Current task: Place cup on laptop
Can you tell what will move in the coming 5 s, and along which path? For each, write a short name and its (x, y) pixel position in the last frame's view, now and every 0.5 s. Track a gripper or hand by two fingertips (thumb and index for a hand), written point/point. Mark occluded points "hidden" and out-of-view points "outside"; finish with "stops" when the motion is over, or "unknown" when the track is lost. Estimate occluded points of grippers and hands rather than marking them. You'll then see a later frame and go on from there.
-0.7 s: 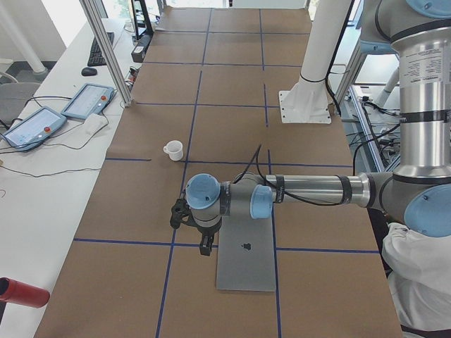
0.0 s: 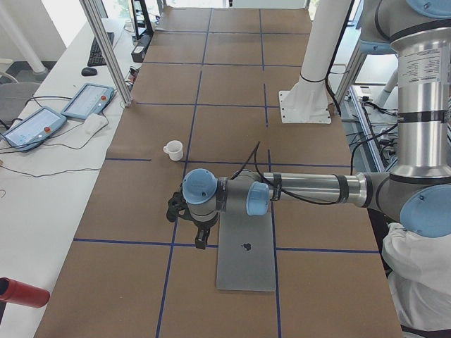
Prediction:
white cup: (174, 150) hidden hidden hidden (174, 150) (173, 150) (172, 150) (170, 149) (182, 169) (196, 192) (219, 216)
black robot gripper: (200, 249)/(202, 239) (183, 211)/(186, 205) (167, 176)/(171, 172) (162, 164)/(166, 162) (157, 153)/(161, 151) (156, 149)/(159, 147) (156, 149)/(159, 148) (157, 150)/(159, 149) (168, 171)/(170, 169) (181, 194)/(183, 192) (201, 220)/(203, 217)
person's hand: outside outside (390, 211)/(385, 214) (390, 211)/(385, 214) (390, 211)/(385, 214) (392, 210)/(386, 212) (396, 207)/(387, 208) (399, 204)/(389, 205) (398, 204)/(388, 205) (395, 204)/(387, 207) outside

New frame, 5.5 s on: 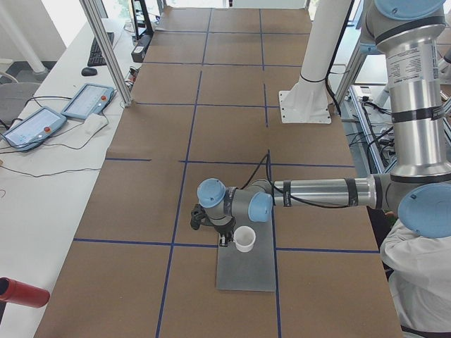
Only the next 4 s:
black robot gripper: (225, 246)/(226, 242) (227, 249)/(229, 243) (230, 252)/(231, 244) (229, 251)/(230, 243) (224, 248)/(225, 239) (227, 256)/(228, 246) (225, 256)/(227, 247) stops

